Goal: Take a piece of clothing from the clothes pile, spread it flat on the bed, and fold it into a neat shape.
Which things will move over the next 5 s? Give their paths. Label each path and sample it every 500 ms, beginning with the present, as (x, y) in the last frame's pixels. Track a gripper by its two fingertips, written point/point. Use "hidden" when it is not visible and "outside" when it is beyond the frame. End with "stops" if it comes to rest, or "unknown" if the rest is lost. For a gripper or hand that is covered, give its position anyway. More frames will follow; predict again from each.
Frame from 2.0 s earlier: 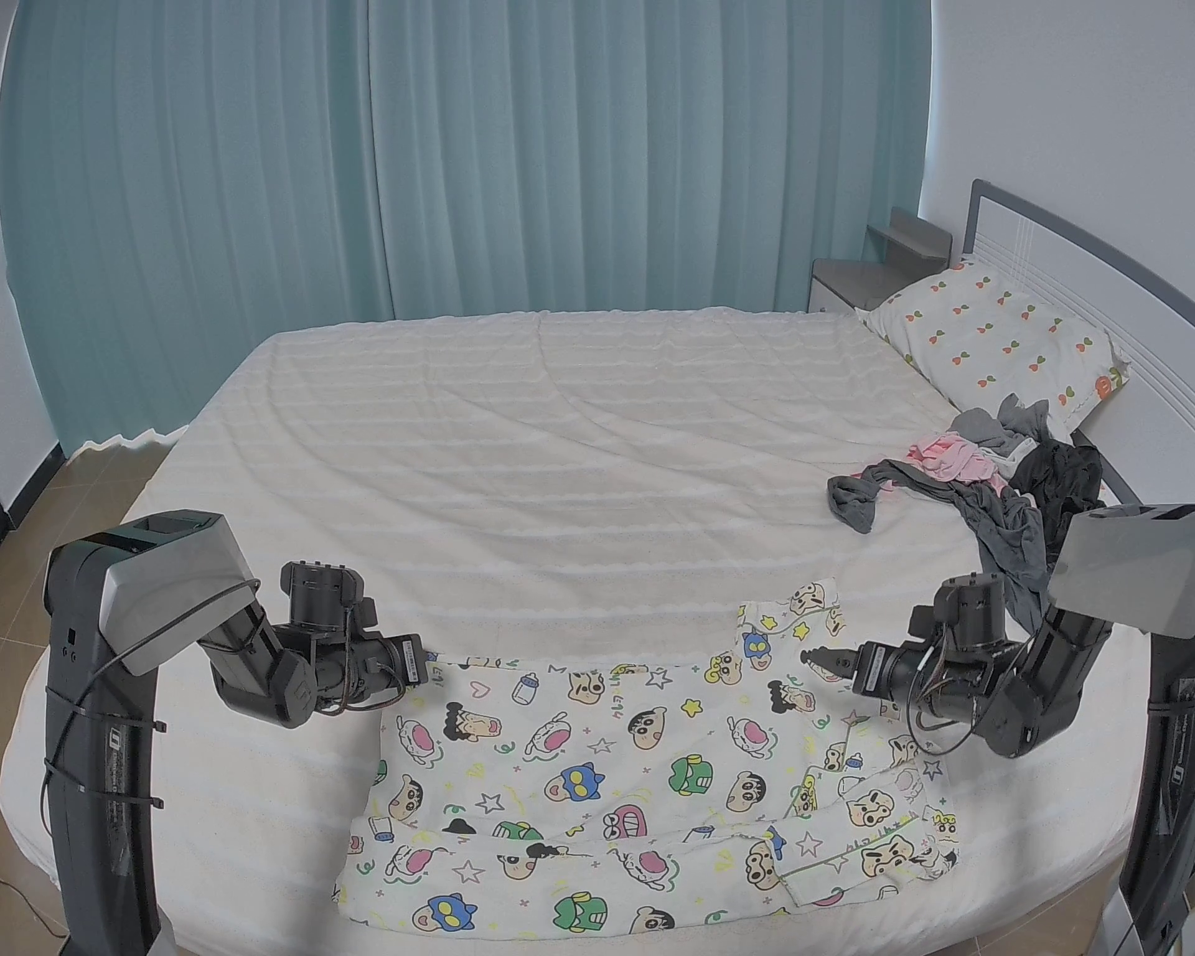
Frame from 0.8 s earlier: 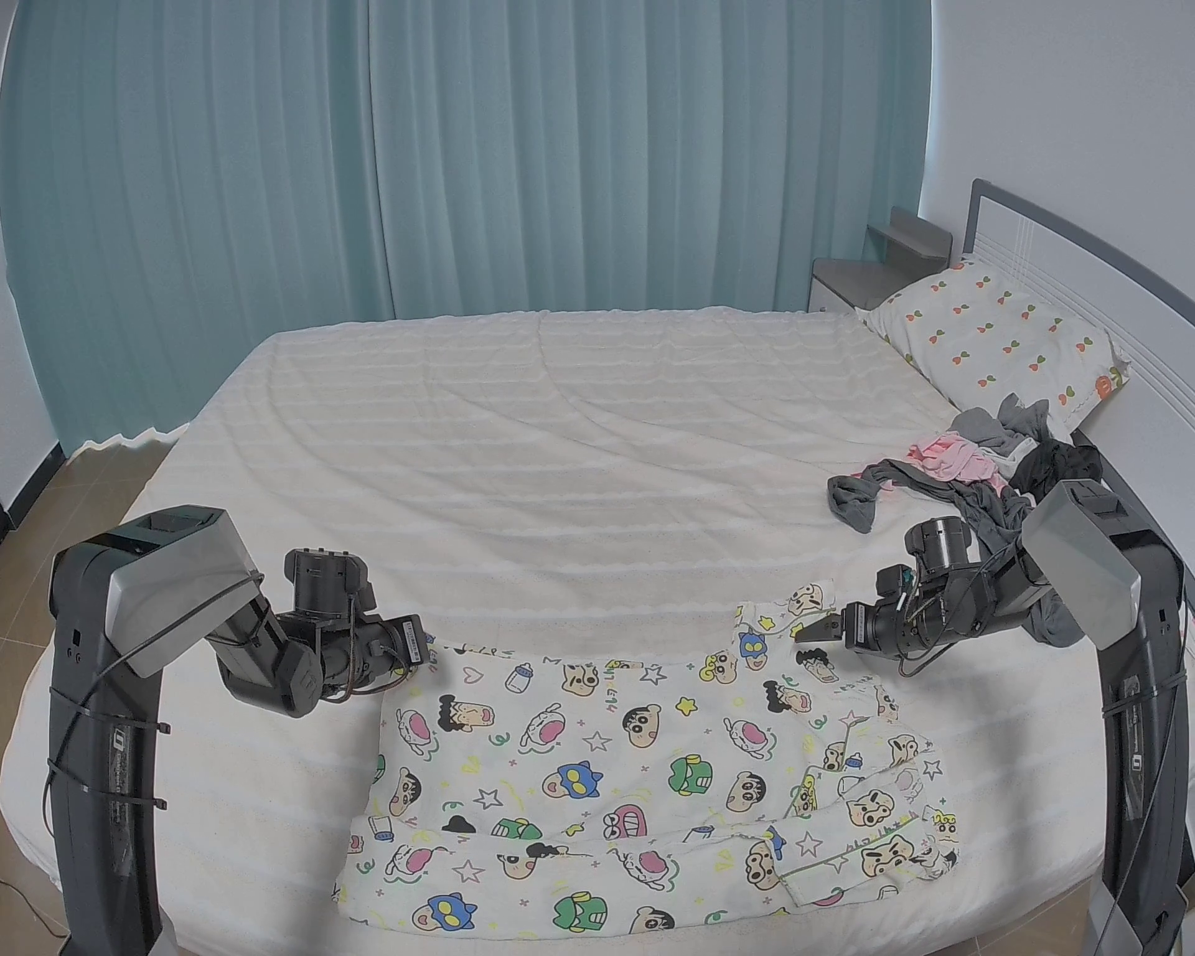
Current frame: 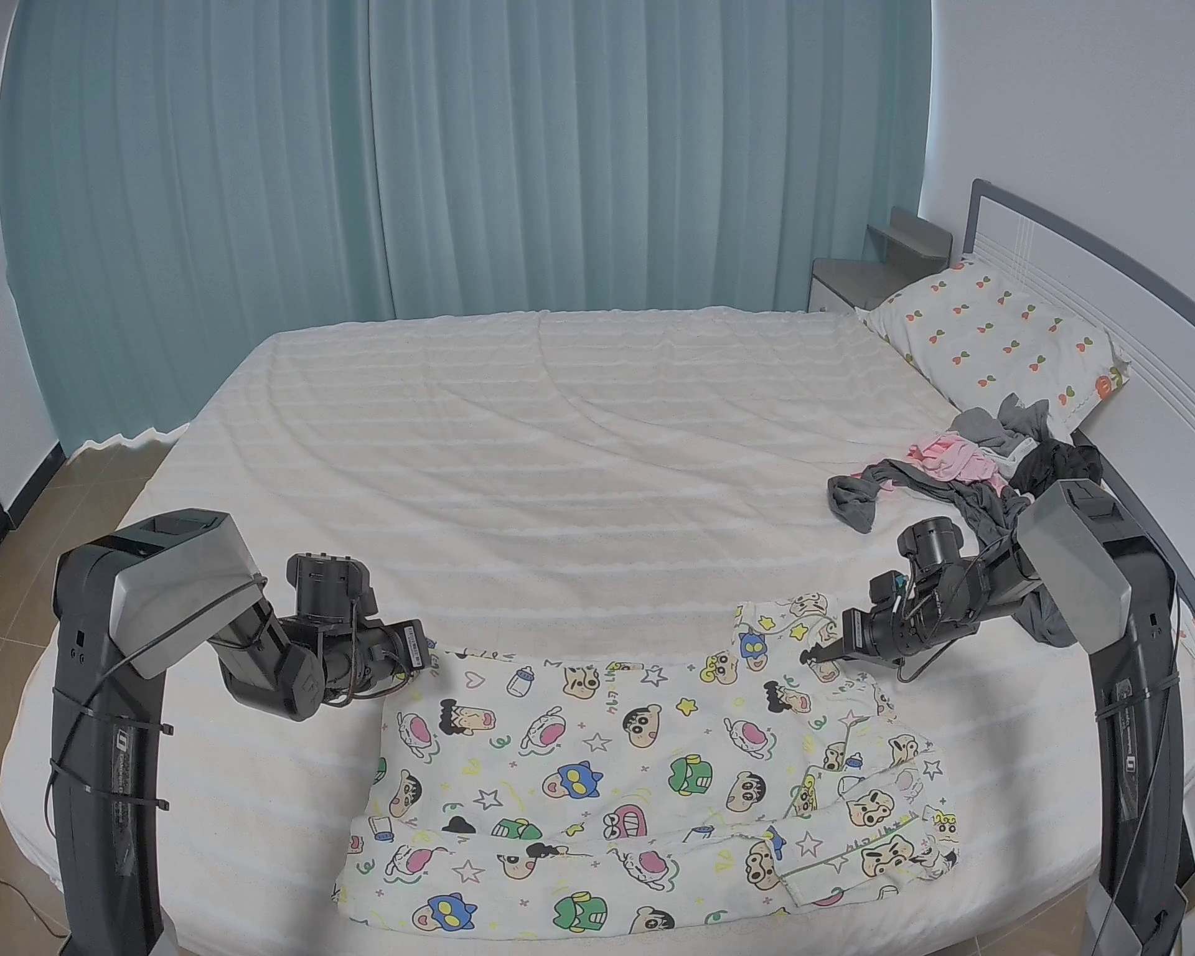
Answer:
robot's left gripper: (416, 644)/(419, 644) (408, 638)/(411, 638) (406, 618)/(409, 618) (412, 619)/(416, 618) (417, 617)/(420, 616) (417, 617)/(420, 617) (415, 624)/(418, 624) (407, 631)/(411, 631) (395, 633)/(399, 632) (392, 670)/(395, 670) (383, 699)/(386, 698)
robot's right gripper: (820, 657)/(822, 657) (836, 637)/(838, 637) (843, 613)/(845, 614) (848, 618)/(850, 618) (837, 624)/(847, 628) (787, 628)/(826, 637) (809, 640)/(811, 640) (820, 636)/(822, 636) (836, 646)/(837, 646) (842, 675)/(844, 676) (855, 699)/(857, 699)

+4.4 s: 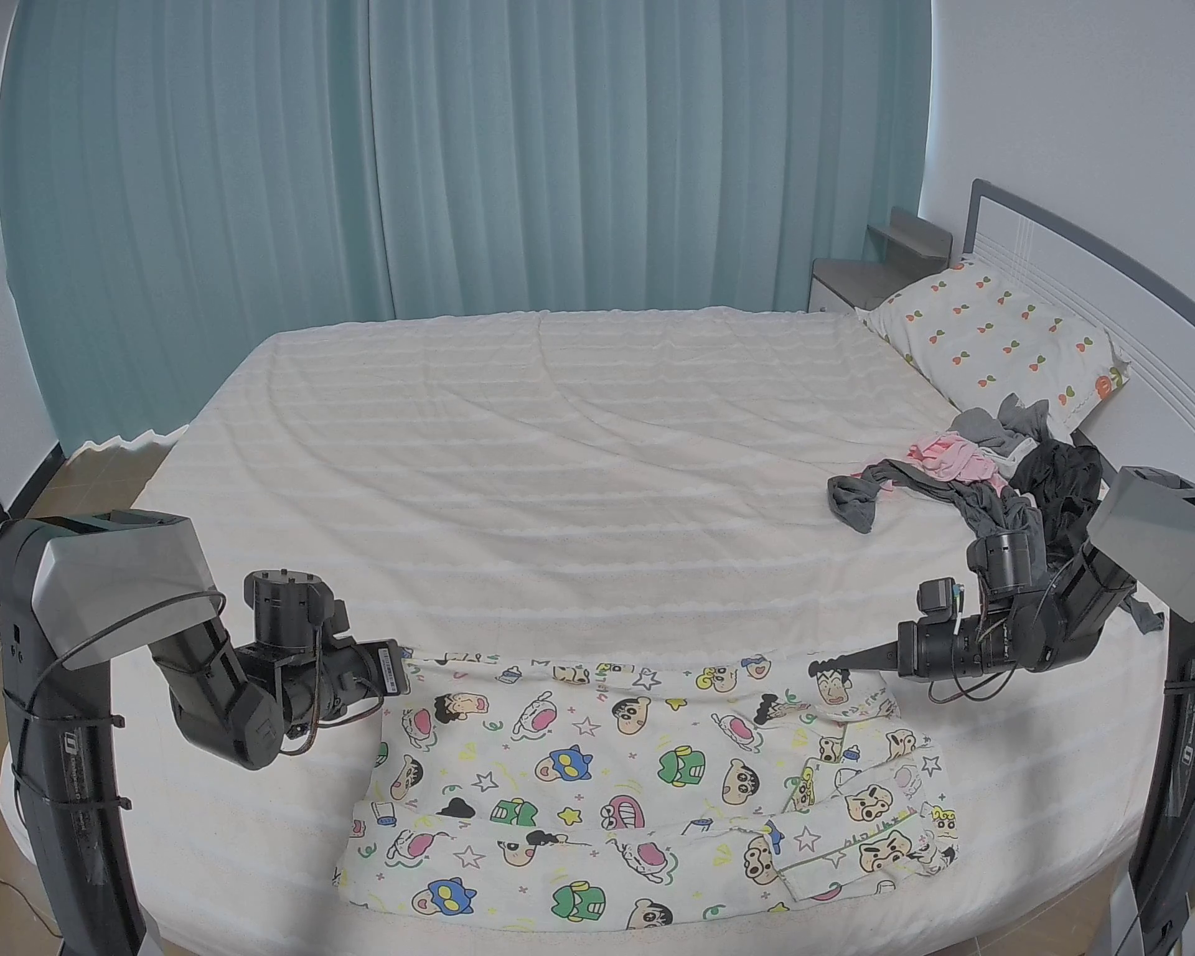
white cartoon-print shirt: (642, 792) (644, 802) (645, 812) (646, 818) stops
robot's left gripper: (393, 658)/(396, 658) (385, 694)/(389, 694) (378, 729)/(381, 729) (379, 747)/(382, 748) (380, 761)/(383, 761) (379, 764)/(382, 765) (375, 764)/(379, 764) (373, 790)/(389, 792) (320, 811)/(392, 814) (300, 788)/(337, 734) (299, 770)/(323, 704)
robot's right gripper: (840, 666)/(842, 667) (853, 697)/(855, 697) (858, 718)/(860, 719) (853, 736)/(866, 735) (810, 734)/(847, 728) (826, 736)/(828, 735) (852, 758)/(853, 758) (862, 788)/(866, 787) (872, 793)/(917, 780) (900, 714)/(945, 731) (857, 696)/(913, 723)

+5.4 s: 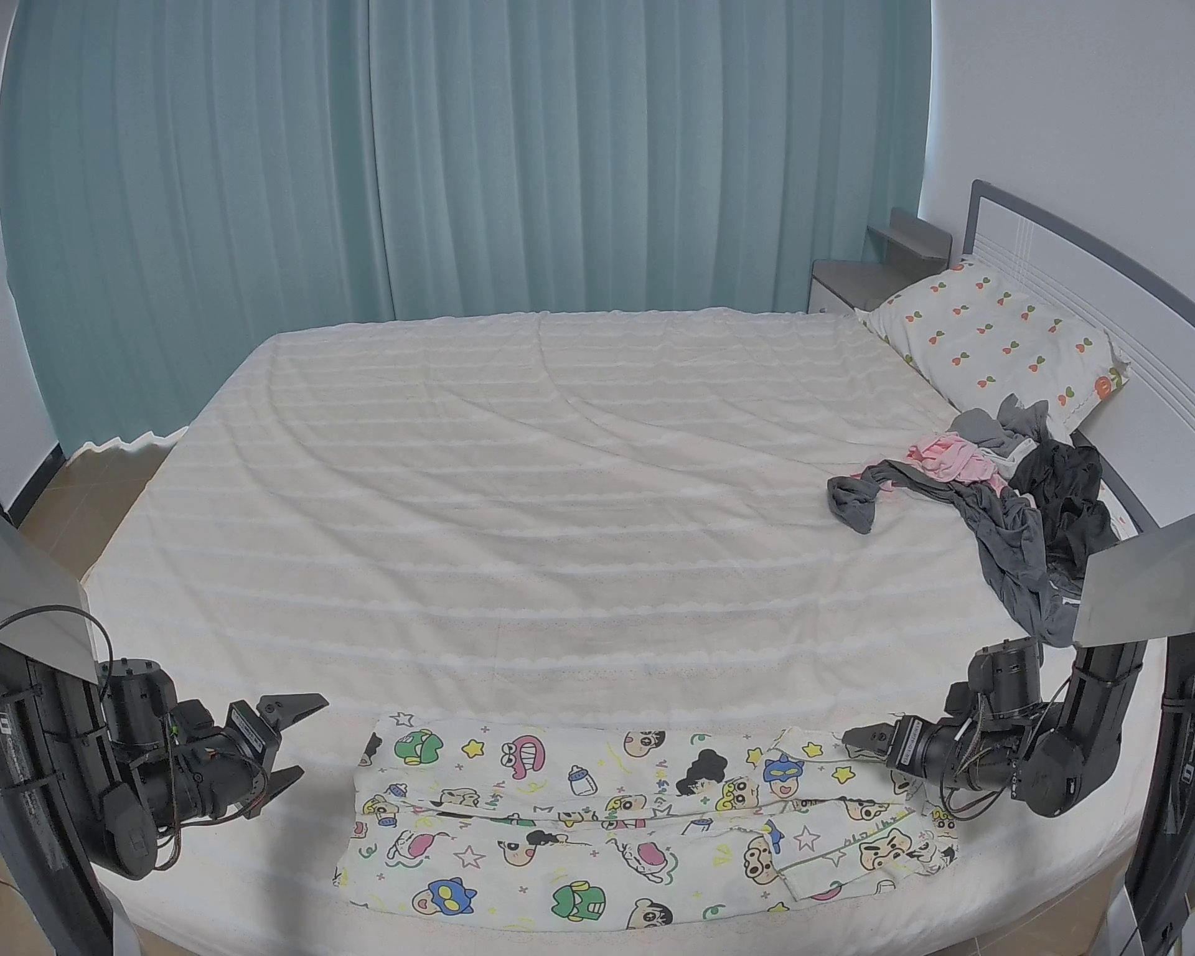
robot's left gripper: (299, 769)/(322, 703) (299, 769)/(322, 703) (299, 769)/(322, 703) (300, 769)/(323, 704) (300, 769)/(323, 704) (300, 770)/(325, 706) (323, 754)/(371, 711) (352, 745)/(414, 713) (365, 757)/(430, 731) (389, 744)/(392, 743) (386, 703)/(389, 702)
robot's right gripper: (848, 740)/(902, 762) (869, 726)/(872, 727) (862, 713)/(865, 713) (837, 698)/(898, 711) (810, 688)/(873, 702) (814, 734)/(874, 755) (842, 737)/(889, 777) (835, 762)/(883, 800) stops

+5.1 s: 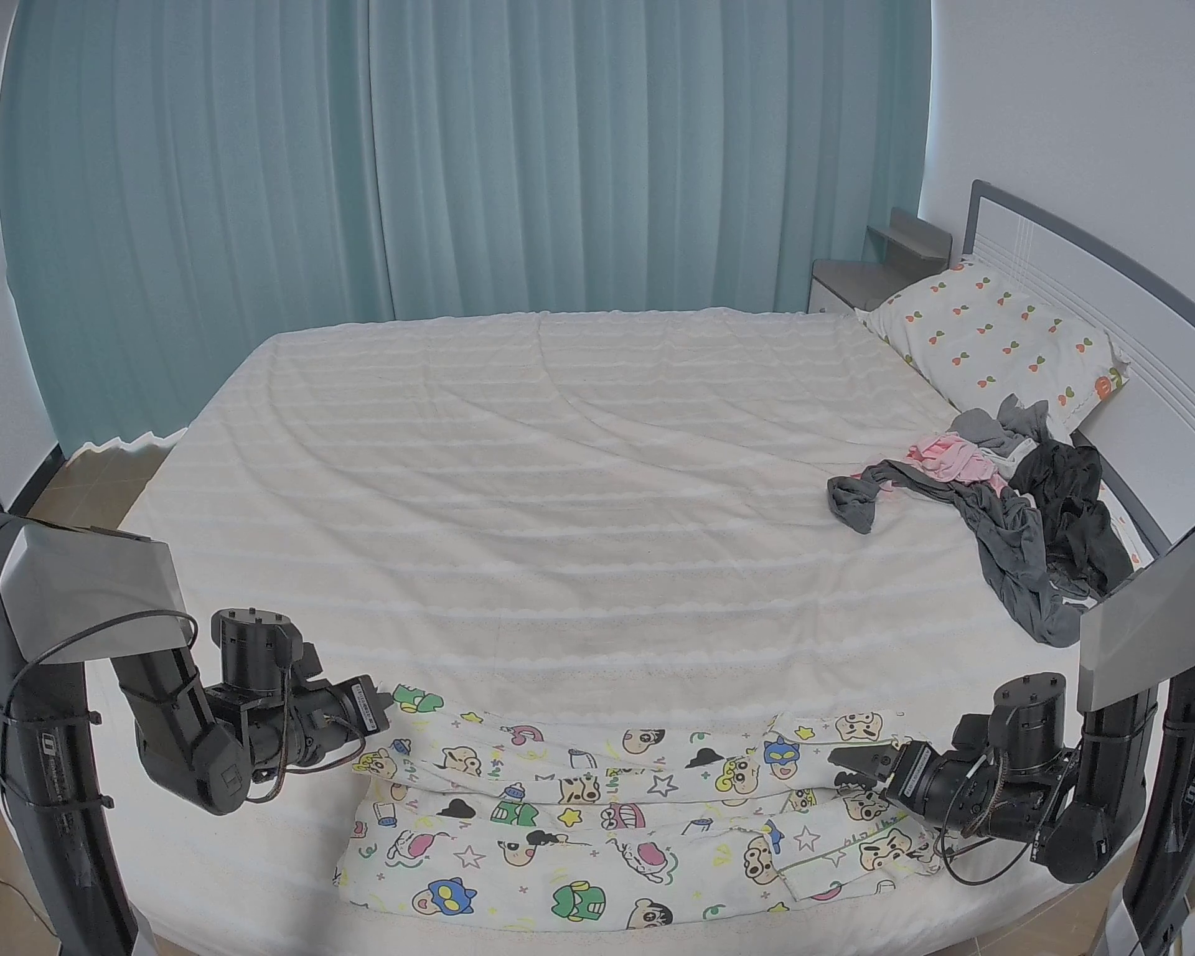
robot's left gripper: (387, 698)/(390, 697) (391, 655)/(394, 654) (379, 725)/(382, 725) (370, 773)/(373, 773) (330, 796)/(400, 805) (332, 793)/(405, 805) (381, 807)/(386, 808) (370, 807)/(385, 810) (336, 796)/(413, 809) (307, 790)/(383, 796) (310, 776)/(385, 781)

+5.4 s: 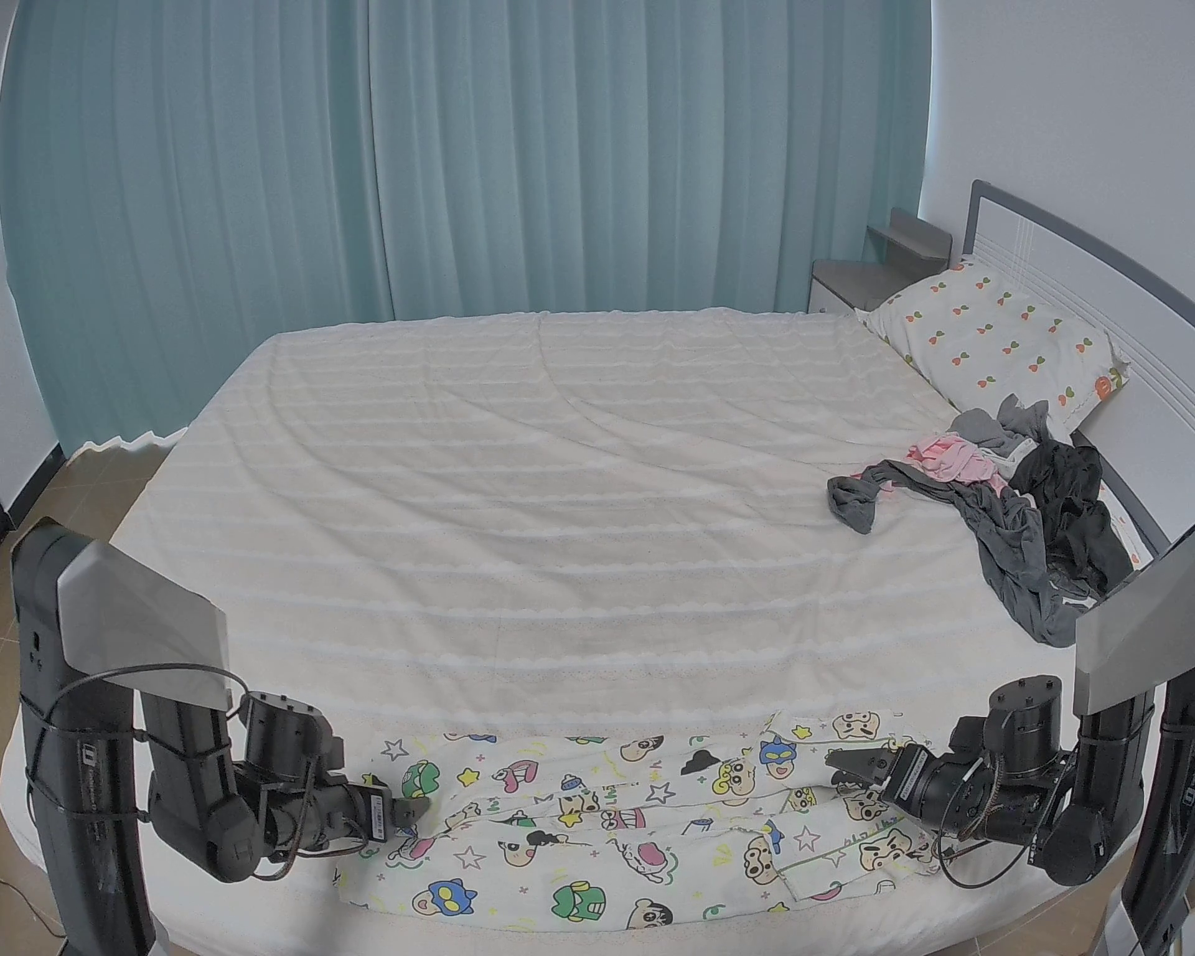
white cartoon-print shirt: (646, 825) (646, 825) (646, 825) (639, 825) (603, 820) (511, 808) (458, 798) (464, 790) (484, 783) (516, 790) (521, 790)
robot's left gripper: (349, 792)/(429, 806) (361, 805)/(441, 821) (398, 813)/(403, 814) (379, 796)/(383, 796) (322, 770)/(326, 770) (229, 759)/(232, 758) (132, 681)/(135, 680) (221, 670)/(225, 668) (421, 682)/(427, 681) (522, 688)/(539, 682) (462, 714)/(560, 680)

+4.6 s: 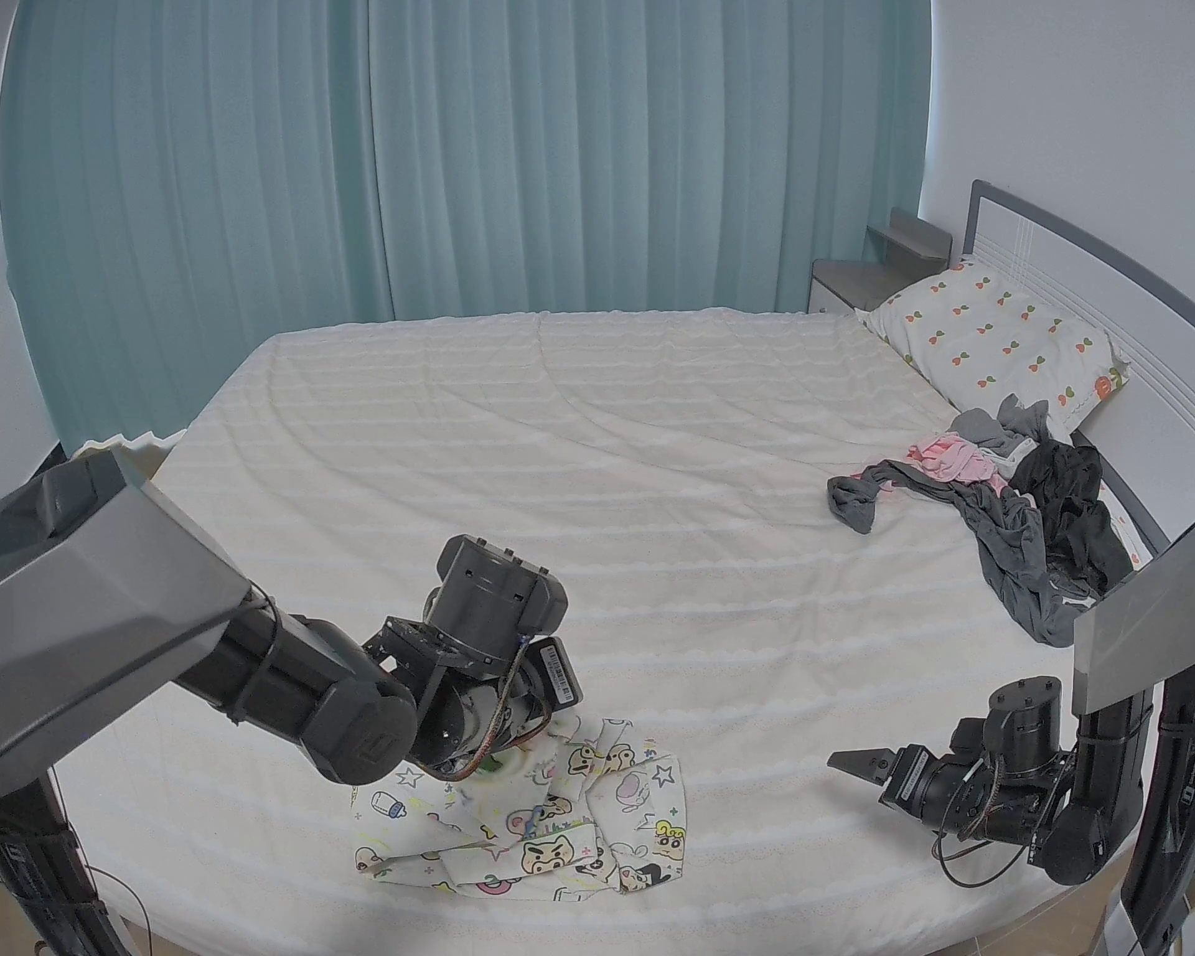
white cartoon-print shirt: (521, 792) (521, 790) (523, 777) (525, 764) (571, 766) (616, 768) (635, 771) stops
robot's left gripper: (512, 688)/(563, 670) (440, 727)/(537, 692) (422, 746)/(498, 694) (404, 761)/(469, 707) (395, 763)/(458, 708) (405, 759)/(463, 704) (410, 769)/(463, 719) (410, 778)/(464, 728) stops
robot's right gripper: (834, 759)/(883, 796) (830, 764)/(880, 801) (823, 771)/(875, 806) (817, 774)/(870, 807) (798, 724)/(852, 753) (741, 746)/(796, 737) (720, 747)/(770, 732) (722, 766)/(733, 761) (746, 790)/(748, 789) (761, 823)/(763, 821) (747, 838)/(793, 815)

